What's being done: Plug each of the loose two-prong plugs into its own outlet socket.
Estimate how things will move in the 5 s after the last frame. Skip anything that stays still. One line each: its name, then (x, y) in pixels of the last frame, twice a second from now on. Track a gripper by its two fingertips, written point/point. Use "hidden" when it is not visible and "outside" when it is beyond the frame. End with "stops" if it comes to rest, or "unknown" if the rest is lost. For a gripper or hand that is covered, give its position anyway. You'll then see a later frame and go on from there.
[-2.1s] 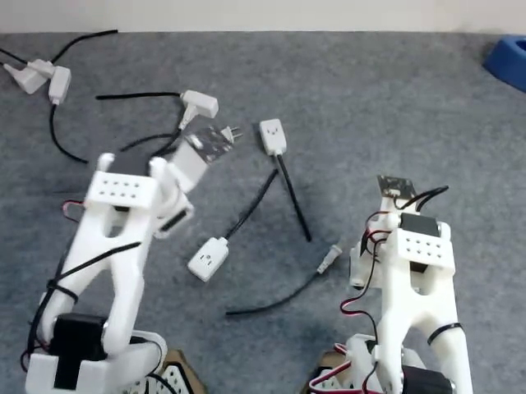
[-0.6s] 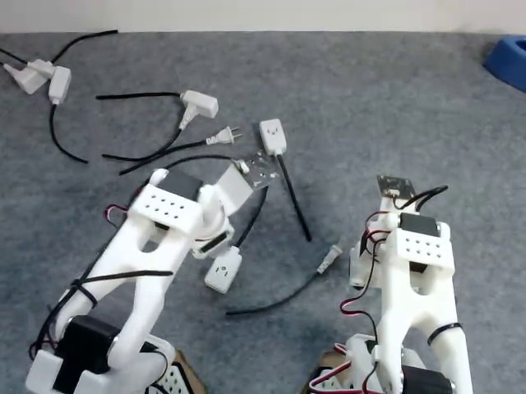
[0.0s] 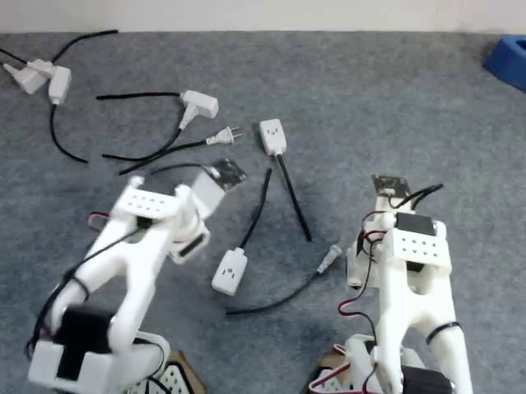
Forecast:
white multi-outlet socket with black cord: (230, 272) (230, 272) (224, 268) (218, 264) (217, 263) (217, 263) (217, 263) (211, 263) (205, 263) stops
left gripper: (181, 264)/(175, 259) (207, 269)/(201, 264) (201, 267)/(195, 262) (195, 265)/(189, 260) (187, 231)/(181, 226) (238, 266)/(231, 260) (232, 279)/(225, 274) (228, 266)/(218, 257) (224, 252)/(210, 240) (220, 261)/(202, 245) (215, 275)/(194, 256)

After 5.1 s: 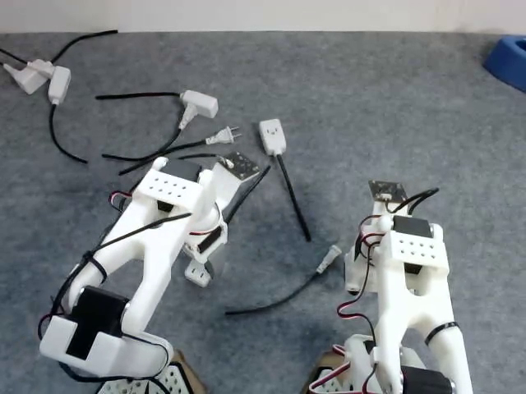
white multi-outlet socket with black cord: (204, 263) (205, 256) (198, 245) (183, 251) (177, 262) (178, 259) (180, 263) stops
left gripper: (215, 277)/(192, 258) (213, 272)/(195, 254) (203, 262)/(189, 245) (183, 269)/(173, 250) (179, 280)/(169, 258) (184, 271)/(171, 251) (189, 249)/(177, 240) (178, 202)/(173, 197) (173, 182)/(168, 178) (171, 183)/(166, 179) (168, 184)/(163, 180)
right gripper: (358, 281)/(366, 282) (358, 281)/(366, 282) (358, 281)/(366, 282) (358, 281)/(366, 282) (358, 281)/(366, 282) (358, 281)/(366, 282) (358, 281)/(366, 282) (344, 248)/(375, 259) (291, 252)/(325, 258) (305, 242)/(331, 258) (313, 243)/(335, 263)

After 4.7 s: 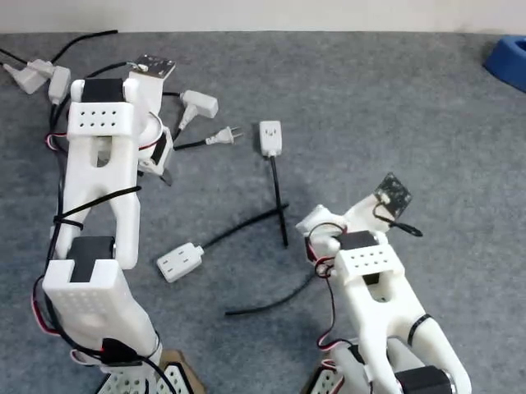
left gripper: (171, 184)/(166, 180) (166, 184)/(161, 180) (164, 185)/(159, 181) (164, 185)/(159, 181) (164, 185)/(159, 181) (162, 184)/(157, 180) (159, 184)/(153, 180) (155, 183)/(150, 180) stops
right gripper: (311, 238)/(334, 258) (314, 245)/(335, 264) (320, 252)/(334, 265) (325, 260)/(333, 267) (322, 270)/(332, 274) (318, 282)/(329, 282) (317, 285)/(328, 285) (317, 288)/(327, 287) (317, 290)/(328, 289) (318, 289)/(328, 287) (320, 284)/(331, 282)

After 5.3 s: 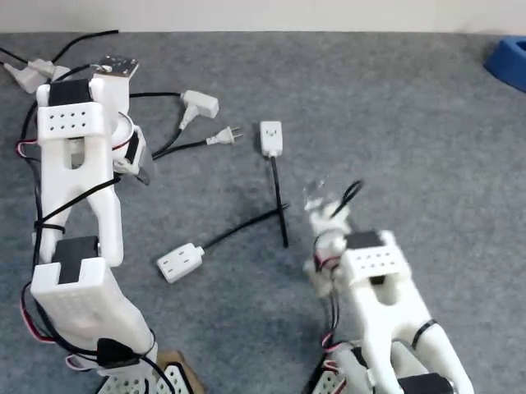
white two-prong plug with black cord: hidden hidden (220, 220) (200, 246) (205, 253) (211, 258) (215, 258) (220, 258) hidden hidden hidden
left gripper: (150, 183)/(145, 180) (141, 104)/(136, 98) (141, 156)/(136, 148) (189, 248)/(185, 242) (194, 249)/(189, 243) (188, 245)/(183, 239) (167, 234)/(162, 229) (146, 224)/(141, 218) (110, 222)/(106, 217) (93, 230)/(88, 225) (90, 231)/(85, 227)
right gripper: (322, 282)/(332, 278) (254, 228)/(262, 221) (225, 231)/(233, 223) (206, 258)/(214, 250) (210, 263)/(218, 255) (214, 267)/(222, 259) (218, 267)/(226, 259) (222, 267)/(229, 259) (213, 255)/(220, 248) (193, 239)/(200, 233) (186, 240)/(194, 233)

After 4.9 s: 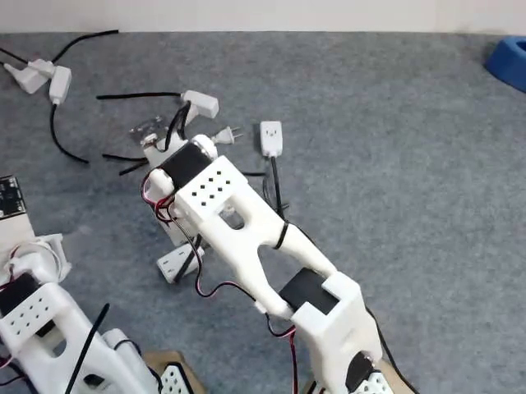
right gripper: (187, 238)/(196, 231) (181, 247)/(189, 240) (175, 254)/(183, 248) (176, 256)/(184, 249) (178, 251)/(186, 245) (178, 250)/(187, 244) (178, 250)/(187, 244) (184, 256)/(192, 250) (184, 257)/(192, 251) (181, 255)/(189, 248) (177, 257)/(186, 250)

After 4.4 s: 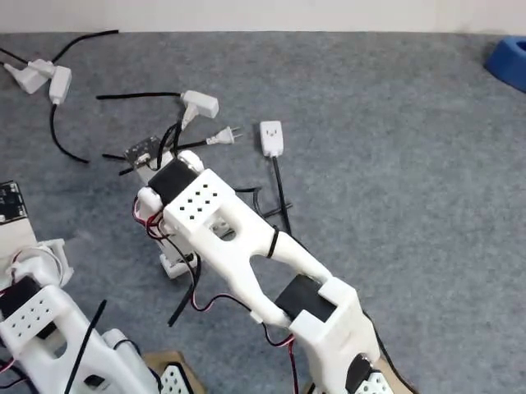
white two-prong plug with black cord: hidden hidden hidden hidden hidden (206, 247) (223, 233) (229, 214) (230, 231) (225, 234) hidden
left gripper: (92, 237)/(87, 232) (89, 239)/(84, 235) (86, 242)/(81, 237) (84, 243)/(79, 238) (111, 238)/(107, 231) (162, 211)/(158, 202) (192, 194)/(188, 185) (216, 216)/(214, 205) (219, 223)/(218, 207) (170, 196)/(167, 185) (110, 196)/(105, 190)
right gripper: (182, 254)/(190, 248) (178, 256)/(186, 250) (175, 258)/(183, 252) (193, 247)/(202, 240) (217, 239)/(224, 231) (212, 259)/(220, 249) (227, 247)/(235, 239) (232, 230)/(242, 223) (233, 243)/(242, 236) (229, 246)/(238, 239) (197, 229)/(205, 222)

